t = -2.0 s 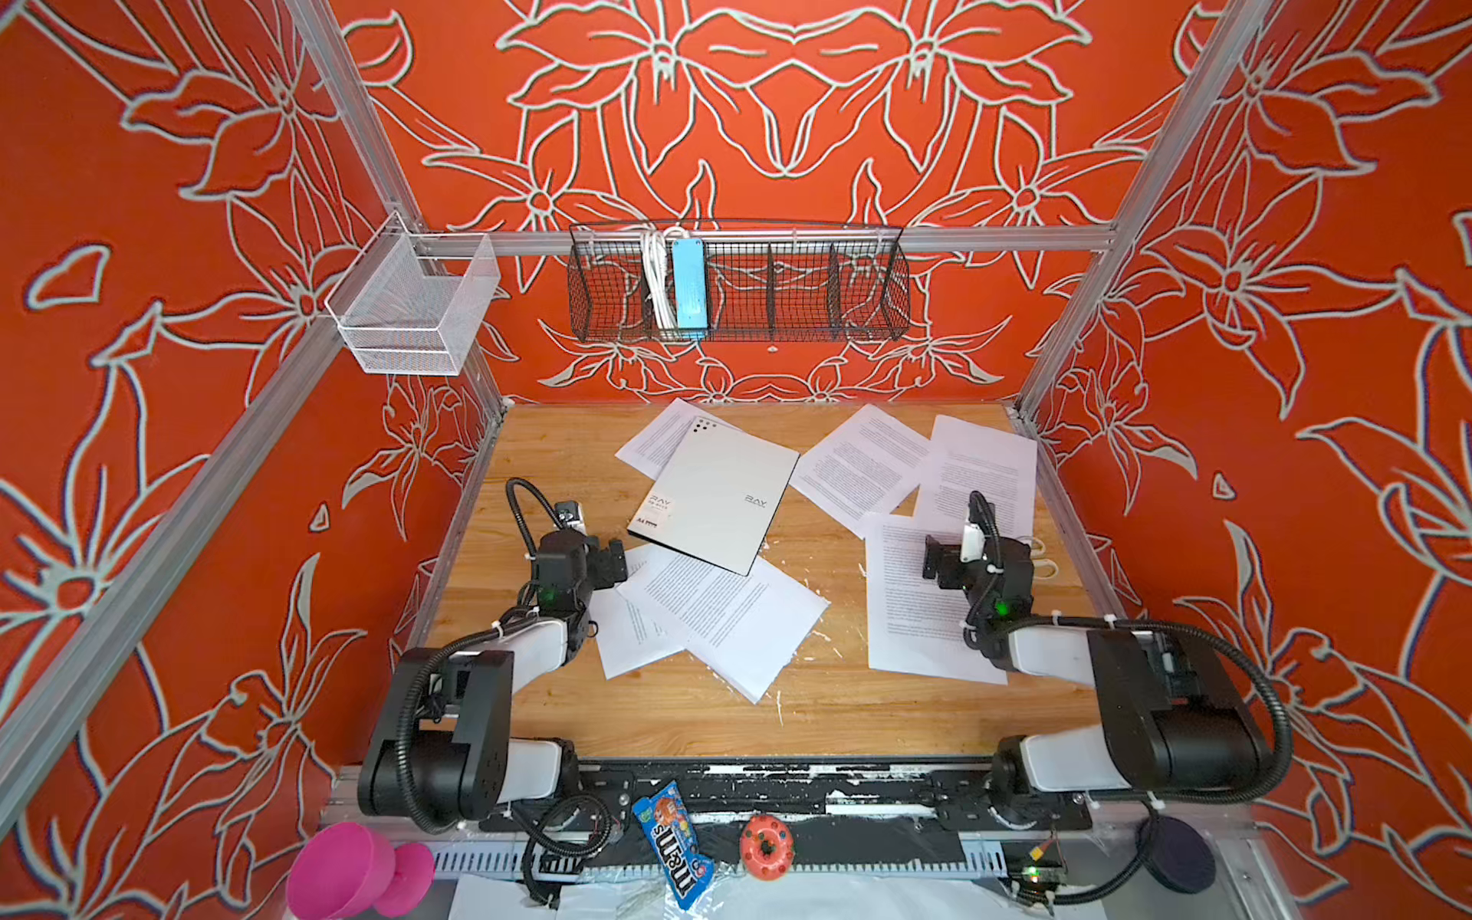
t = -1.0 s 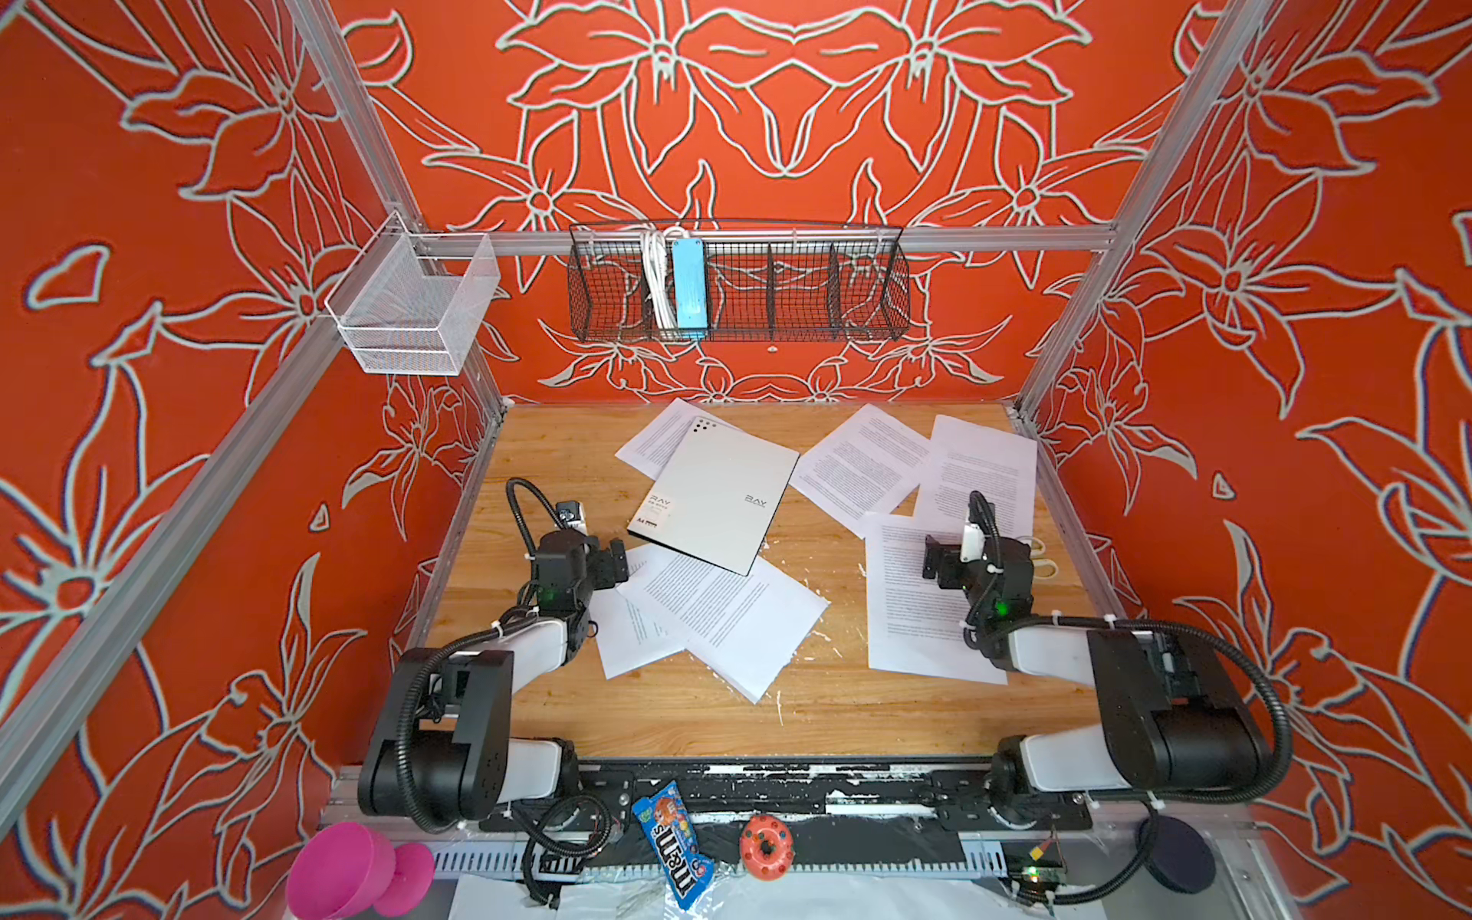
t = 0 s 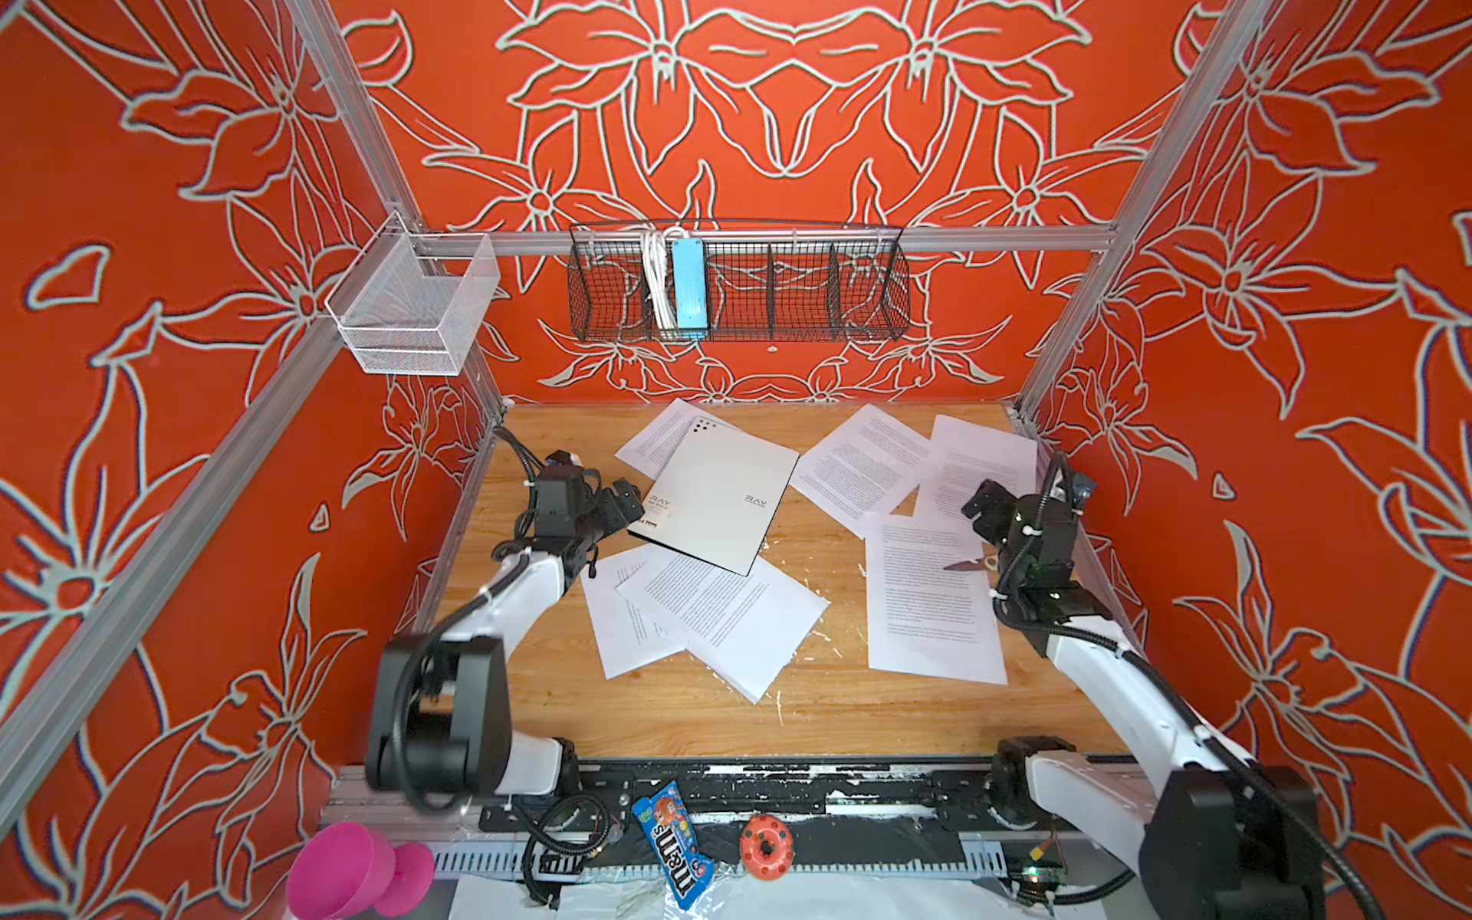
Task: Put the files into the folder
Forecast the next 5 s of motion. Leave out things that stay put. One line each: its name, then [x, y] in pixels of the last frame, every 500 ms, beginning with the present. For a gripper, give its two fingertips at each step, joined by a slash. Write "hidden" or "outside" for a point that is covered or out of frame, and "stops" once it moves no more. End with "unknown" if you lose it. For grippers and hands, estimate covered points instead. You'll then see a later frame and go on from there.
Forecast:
white folder with black interior: [715, 492] [715, 492] [730, 495] [753, 499] [754, 499] [754, 499] [759, 493] [763, 487] stops
printed paper sheet: [725, 607] [725, 607] [748, 611] [785, 616] [787, 616] [787, 616] [791, 612] stops
printed paper sheet: [662, 600] [662, 600] [685, 608] [722, 619] [725, 619] [725, 619] [729, 615] stops
robot's left gripper: [592, 513]/[636, 489] [635, 472]/[673, 454] [669, 503]/[702, 489] [677, 521]/[721, 510] [694, 582]/[728, 550] [716, 573]/[733, 538] [725, 561]/[735, 531] [738, 536]/[739, 535] stops
robot's right gripper: [982, 482]/[1029, 517] [835, 523]/[878, 541] [773, 514]/[812, 528] [790, 528]/[832, 541] [801, 531]/[844, 545] [799, 531]/[840, 543] [797, 532]/[839, 544] [807, 524]/[847, 539] [799, 493]/[830, 514] [798, 485]/[819, 504] [806, 471]/[806, 472]

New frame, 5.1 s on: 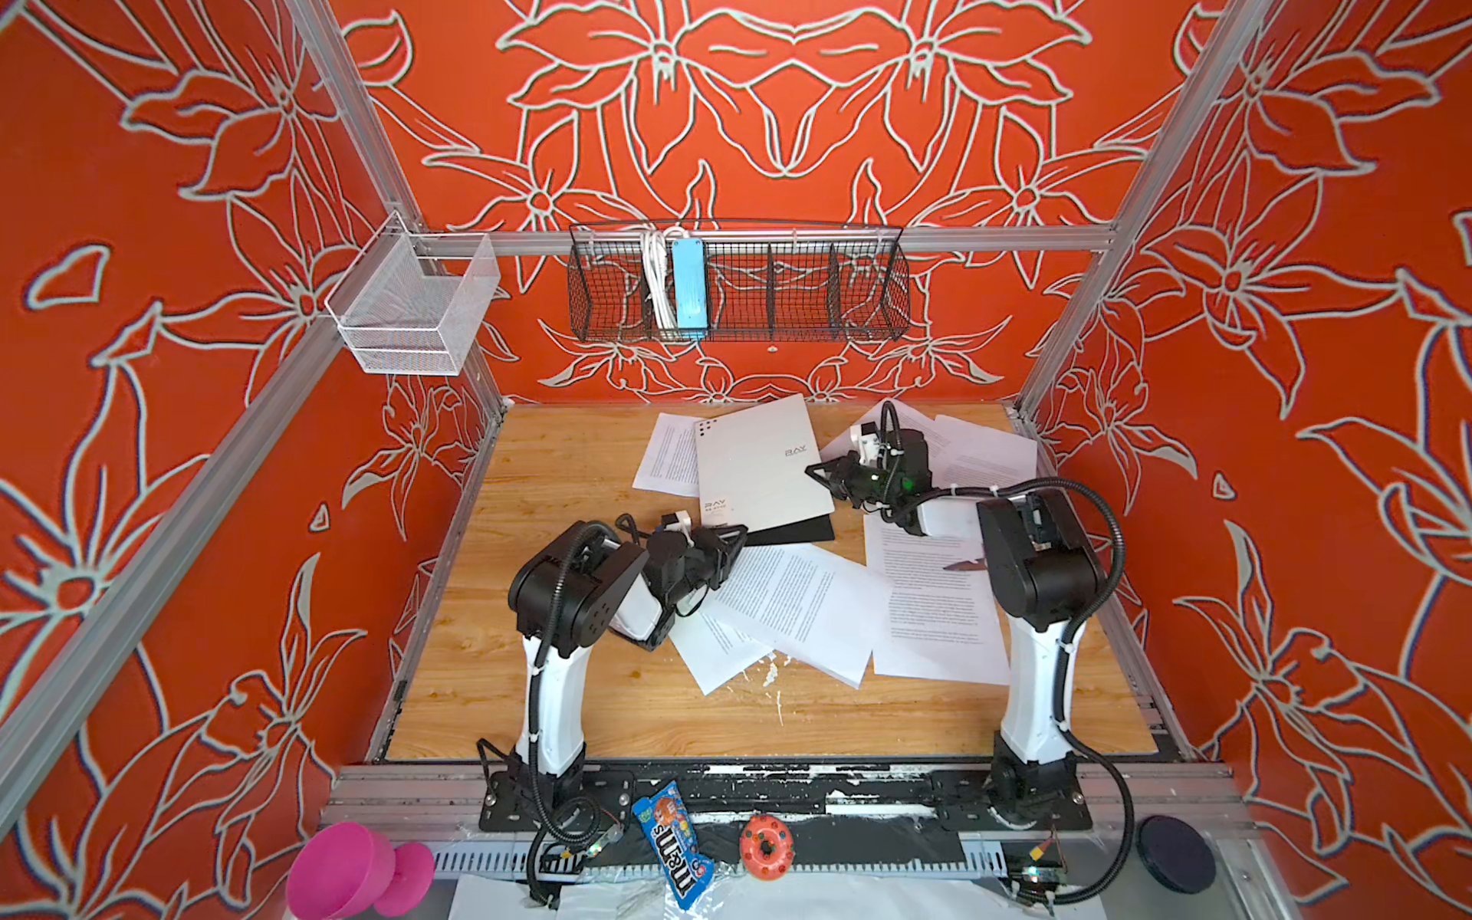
white folder with black interior: [764, 474] [775, 478] [793, 496] [797, 512] [796, 526] [784, 536] [739, 550] stops
printed paper sheet: [796, 607] [807, 614] [827, 632] [836, 642] stops
printed paper sheet: [711, 462] [722, 465] [737, 472] stops
robot's left gripper: [746, 537]/[748, 528] [741, 559]/[767, 531] [676, 549]/[724, 530] [649, 562]/[698, 542] [640, 561]/[689, 541] [625, 542]/[668, 514] [575, 493]/[616, 466] [673, 574]/[703, 541] [683, 599]/[711, 565] stops
robot's right gripper: [806, 470]/[807, 471] [814, 472]/[814, 473] [819, 476]/[820, 476] [825, 455]/[826, 455] [805, 500]/[806, 500] [698, 495]/[731, 489] [618, 575]/[655, 564] [749, 532]/[768, 532] [750, 560]/[761, 559] stops

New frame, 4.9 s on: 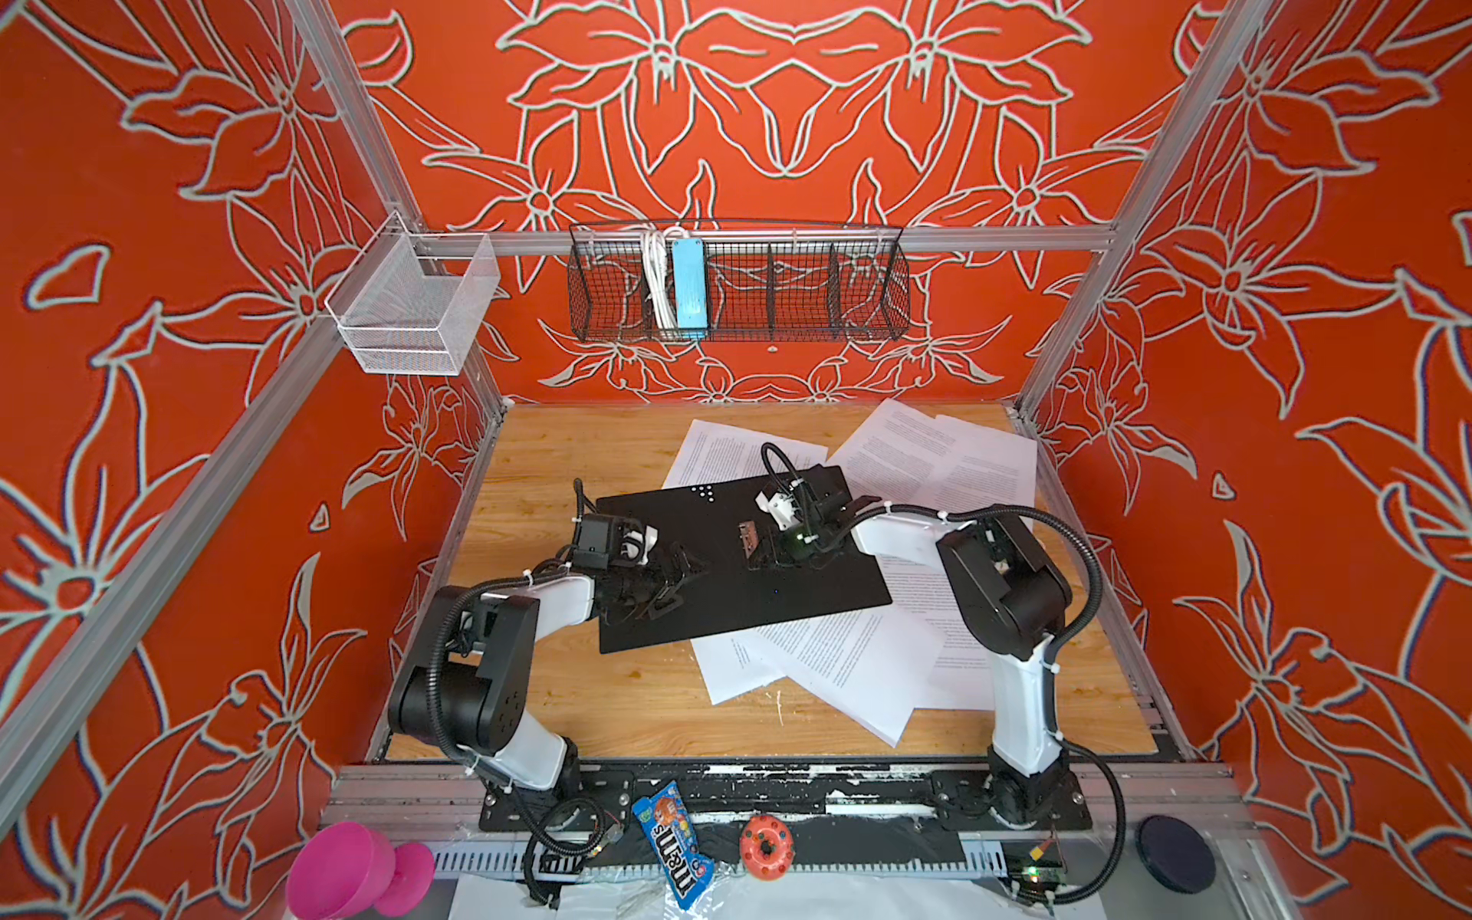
white folder with black interior: [741, 559] [738, 552] [736, 557] [741, 559] [741, 559] [741, 559] [741, 559] [741, 559] [741, 559] [734, 546] [682, 541]
robot's left gripper: [682, 600]/[710, 569] [681, 601]/[710, 569] [679, 600]/[709, 568] [679, 599]/[709, 567] [678, 598]/[710, 567] [715, 541]/[767, 532] [749, 535]/[777, 531] [751, 535]/[772, 532] [751, 536]/[768, 533] [747, 528]/[752, 527] [689, 519]/[694, 519]
robot's right gripper: [748, 563]/[754, 563] [748, 562]/[749, 562] [752, 561]/[753, 561] [735, 533]/[753, 534] [766, 561]/[778, 561] [801, 555]/[847, 556] [838, 562]/[886, 566] stops

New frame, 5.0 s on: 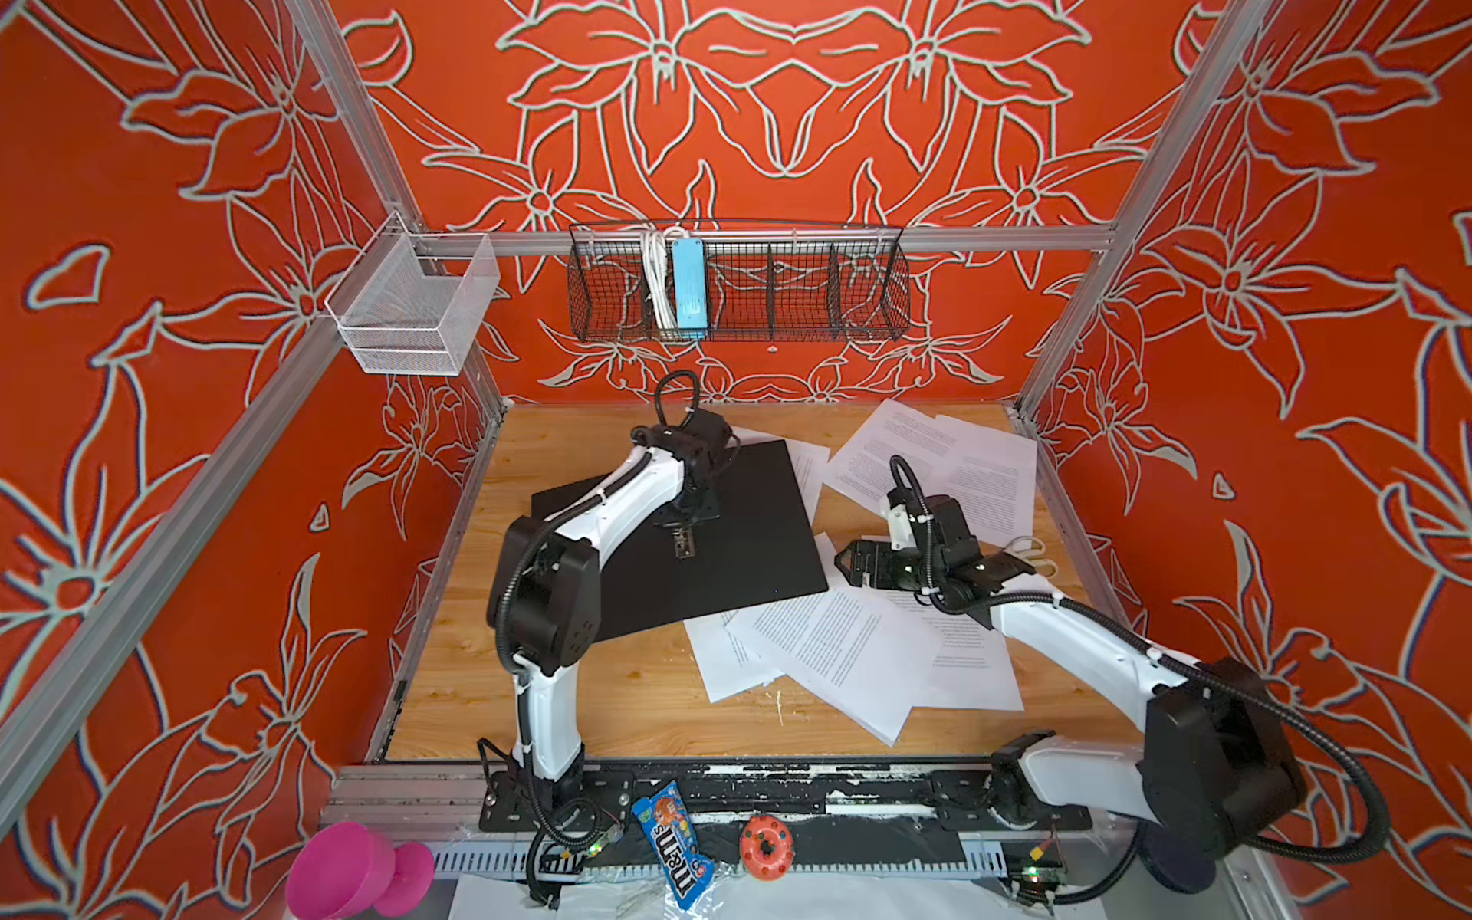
white folder with black interior: [678, 540] [649, 580] [644, 583] stops
printed paper sheet: [839, 651] [844, 651] [844, 651] [844, 651] [844, 643] [845, 627] [848, 612] [847, 597] [848, 593] stops
printed paper sheet: [941, 621] [941, 621] [941, 621] [941, 621] [941, 621] [920, 618] [910, 615] stops
printed paper sheet: [761, 619] [761, 619] [761, 619] [761, 619] [767, 607] [769, 595] stops
robot's left gripper: [683, 521]/[688, 520] [648, 560]/[658, 560] [683, 552]/[739, 545] [808, 639]/[861, 636] [817, 617]/[869, 616] [814, 602]/[865, 611] [813, 592]/[861, 604] stops
robot's right gripper: [837, 559]/[884, 564] [838, 565]/[885, 573] [869, 561]/[916, 579] [889, 581]/[932, 608] [886, 586]/[931, 613] [856, 580]/[895, 605] [837, 549]/[870, 572] [831, 530]/[866, 550] [843, 531]/[876, 554] [855, 546]/[881, 566] [889, 557]/[890, 558]

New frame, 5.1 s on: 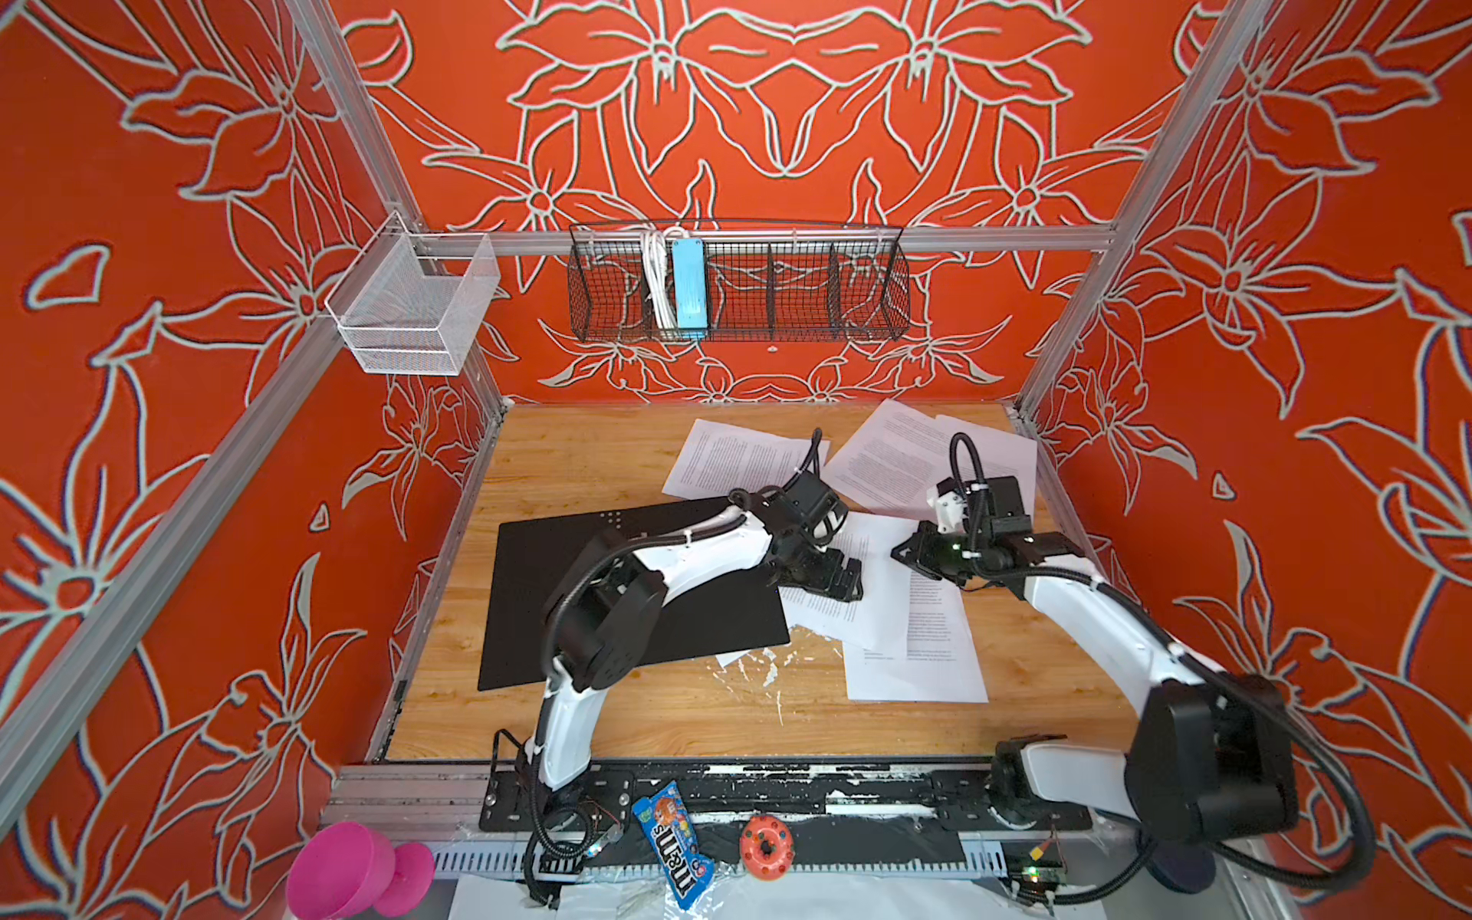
printed paper sheet: [856, 584] [850, 497] [772, 430] [736, 477] [728, 522] [719, 537] [709, 550] [702, 562] [705, 567] stops
robot's left gripper: [812, 583]/[861, 594] [688, 532]/[744, 531] [636, 549]/[697, 546] [617, 563]/[677, 558] [623, 565]/[681, 558] stops
robot's right gripper: [894, 552]/[895, 553] [870, 483]/[871, 484] [753, 400]/[754, 400] [779, 475]/[780, 475] [774, 525]/[775, 526] [755, 538]/[756, 539] [740, 553]/[741, 554] [728, 571]/[730, 573] [728, 595]/[732, 598] [725, 604]/[729, 607] [717, 600]/[759, 621]

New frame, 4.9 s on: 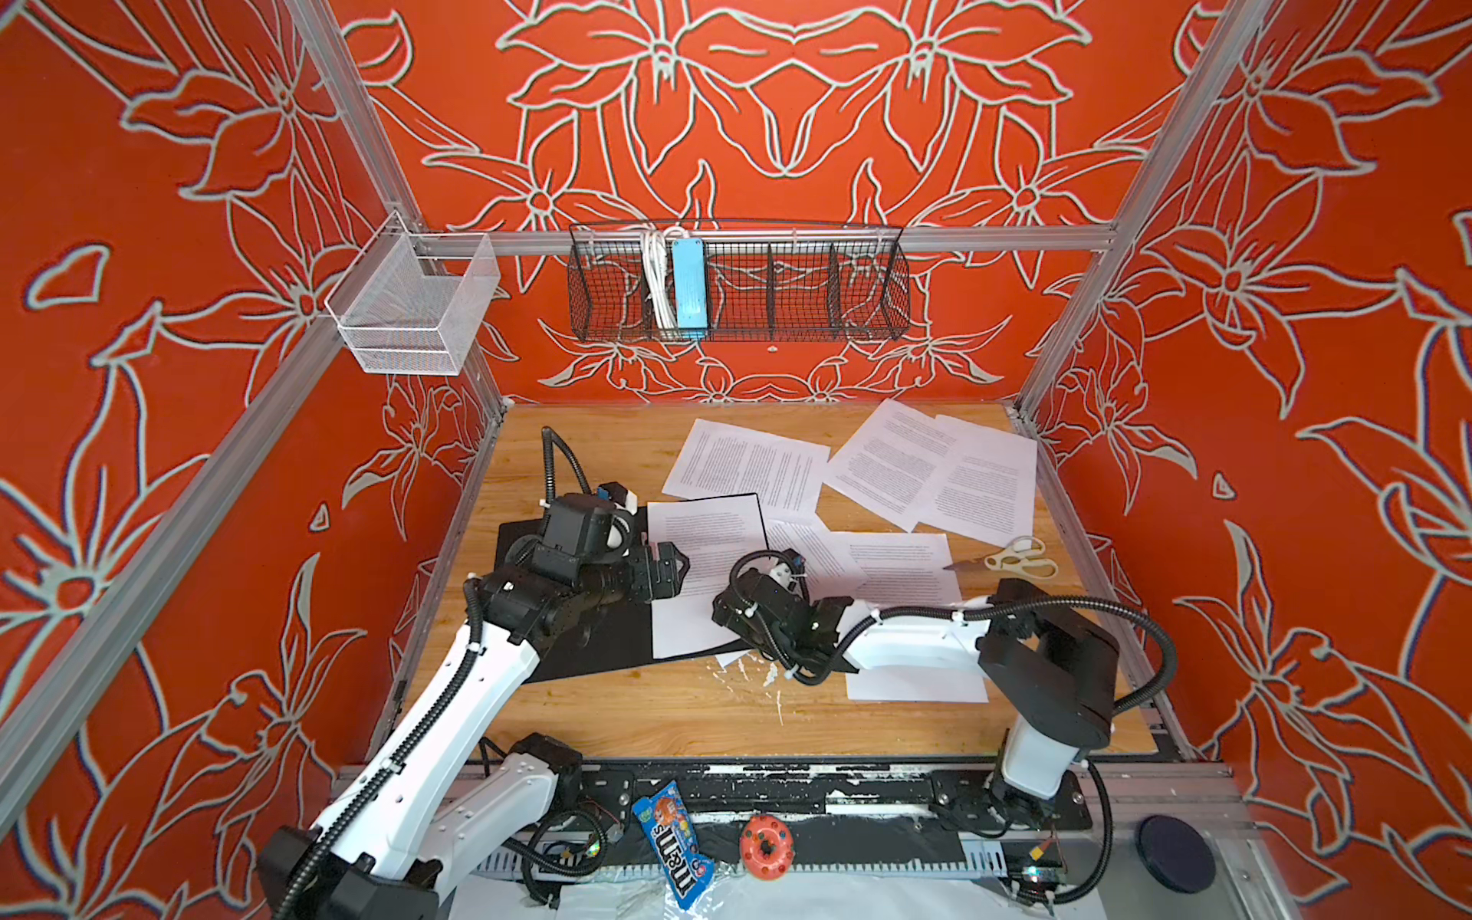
printed paper sheet: [909, 614] [909, 614] [909, 614] [909, 614] [893, 609] [872, 607] [864, 604] [863, 602] [864, 601] [871, 592] [882, 577]
robot's left gripper: [632, 569]/[687, 563] [639, 563]/[692, 556] [784, 601]/[835, 609] [887, 648]/[940, 663] [874, 649]/[926, 658] [834, 635]/[883, 639] stops
robot's right gripper: [716, 600]/[752, 623] [747, 596]/[800, 602] [888, 563]/[936, 587] [947, 571]/[987, 612] [943, 573]/[983, 612] [916, 569]/[956, 603] [891, 545]/[931, 574] [878, 568]/[910, 601] [891, 577]/[917, 602] [904, 590]/[910, 595] [917, 581]/[918, 581]

